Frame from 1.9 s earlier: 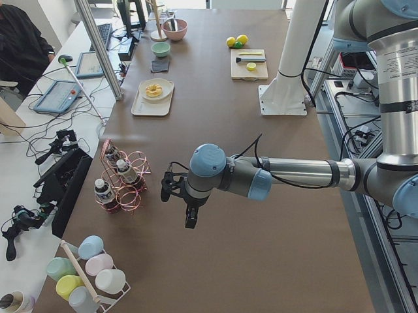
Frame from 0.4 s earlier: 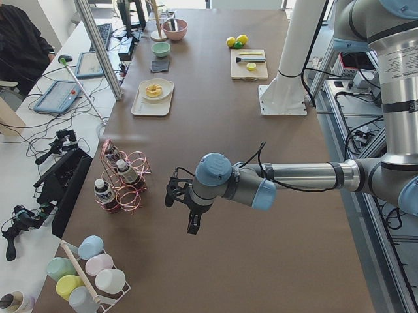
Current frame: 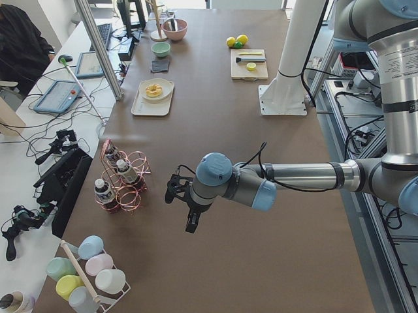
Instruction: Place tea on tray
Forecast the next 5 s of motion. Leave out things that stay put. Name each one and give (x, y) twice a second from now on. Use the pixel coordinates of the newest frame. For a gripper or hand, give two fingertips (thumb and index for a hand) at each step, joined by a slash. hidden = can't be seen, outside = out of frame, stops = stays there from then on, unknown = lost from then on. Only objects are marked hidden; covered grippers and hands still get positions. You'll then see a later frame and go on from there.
robot's left gripper: (189, 227)/(195, 204) (181, 207)/(187, 185) (165, 180)/(171, 160) (154, 167)/(162, 150) (140, 170)/(149, 153) (126, 167)/(134, 150) (116, 174)/(125, 158) (117, 169)/(125, 154) (119, 167)/(124, 157) (121, 169)/(125, 159) (121, 169)/(124, 162)

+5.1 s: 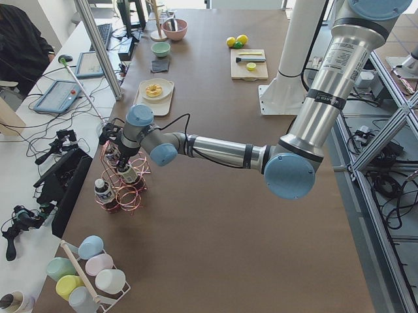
tea bottle with white cap: (130, 175) (130, 175) (129, 174) (128, 173) (125, 169) (124, 166) (127, 159) (136, 150) (147, 140) (158, 129) (169, 116)
robot's left gripper: (120, 169)/(124, 162) (119, 170)/(123, 163) (118, 168)/(121, 162) (116, 165)/(119, 159) (112, 161)/(115, 155) (111, 155)/(114, 149) (113, 148)/(116, 142) (122, 138)/(125, 132) (138, 130)/(140, 123) (149, 117)/(150, 111) (166, 96)/(166, 91)

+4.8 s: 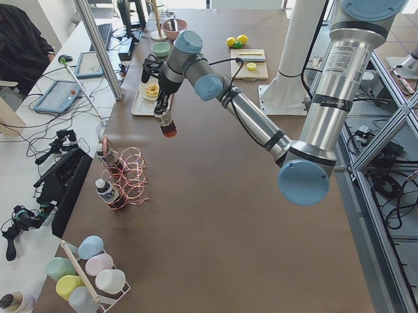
tea bottle with white cap: (165, 122) (175, 105) (185, 89) (193, 78) (195, 78) (195, 79) (195, 80) (197, 82) (199, 83) stops
robot's left gripper: (160, 106)/(160, 100) (177, 84)/(177, 80) (187, 73)/(186, 68) (192, 65)/(192, 61) (196, 66)/(196, 62) (196, 68)/(196, 65) (196, 68)/(196, 65) (196, 69)/(196, 66) (199, 71)/(199, 68) stops

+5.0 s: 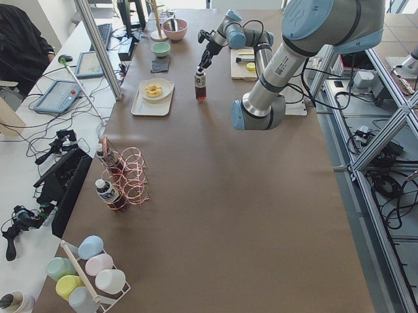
robot's left gripper: (199, 73)/(199, 70) (198, 74)/(198, 71) (198, 75)/(198, 70) (197, 74)/(198, 65) (190, 75)/(191, 66) (175, 86)/(179, 77) (162, 110)/(168, 100) (147, 145)/(158, 132) (146, 167)/(158, 150) (146, 194)/(160, 173) (155, 215)/(169, 192)
robot's right gripper: (208, 5)/(209, 0) (208, 5)/(209, 0) (208, 5)/(209, 0) (207, 5)/outside (203, 3)/outside (198, 2)/outside (192, 7)/(193, 3) (185, 17)/(187, 14) (184, 36)/(188, 33) (189, 49)/(193, 44) (201, 60)/(204, 53)

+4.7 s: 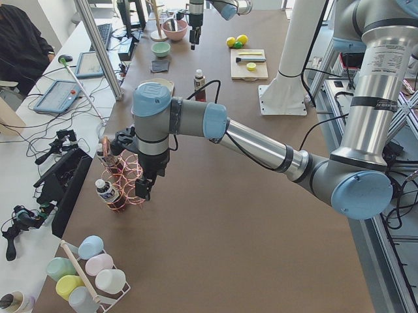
robot's left gripper: (148, 202)/(162, 180) (160, 223)/(174, 199) (161, 233)/(175, 207) (160, 233)/(174, 208) (158, 232)/(172, 206) (158, 232)/(172, 206) (158, 232)/(172, 207) (158, 233)/(172, 207) (159, 235)/(173, 209) stops
robot's right gripper: (193, 53)/(197, 47) (202, 63)/(205, 56) (195, 69)/(199, 60) (190, 69)/(192, 60) (193, 71)/(194, 62) (195, 72)/(197, 63) (196, 75)/(197, 66) (195, 76)/(196, 68) stops

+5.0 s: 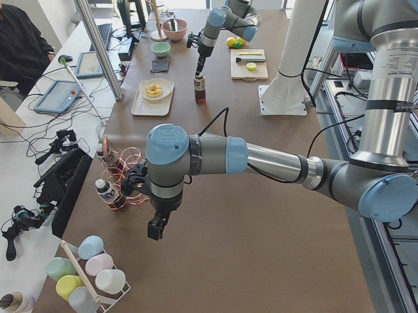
tea bottle with white cap: (200, 89) (197, 86) (194, 84) (179, 86) (157, 92) (150, 94) stops
person's hand: (50, 58)/(51, 61) (42, 46)/(43, 50) (33, 35)/(35, 38) (27, 24)/(28, 25) (21, 14)/(24, 11) (20, 11)/(22, 7) (20, 11)/(23, 7) (20, 11)/(23, 7) (20, 11)/(23, 7) (20, 11)/(22, 7) (19, 12)/(19, 9)
robot's left gripper: (159, 236)/(173, 210) (158, 235)/(172, 210) (156, 234)/(171, 209) (155, 234)/(170, 209) (155, 236)/(169, 210) (156, 239)/(170, 212) (157, 240)/(170, 213) (157, 240)/(170, 213) (158, 242)/(171, 214) (158, 243)/(171, 215) (160, 247)/(172, 218)
robot's right gripper: (194, 75)/(195, 71) (193, 74)/(193, 71) (184, 67)/(185, 64) (163, 69)/(164, 65) (145, 76)/(147, 73) (141, 79)/(142, 76) (141, 80)/(143, 77) (141, 81)/(144, 74) (141, 76)/(145, 68) (155, 61)/(158, 53) (176, 45)/(176, 37)

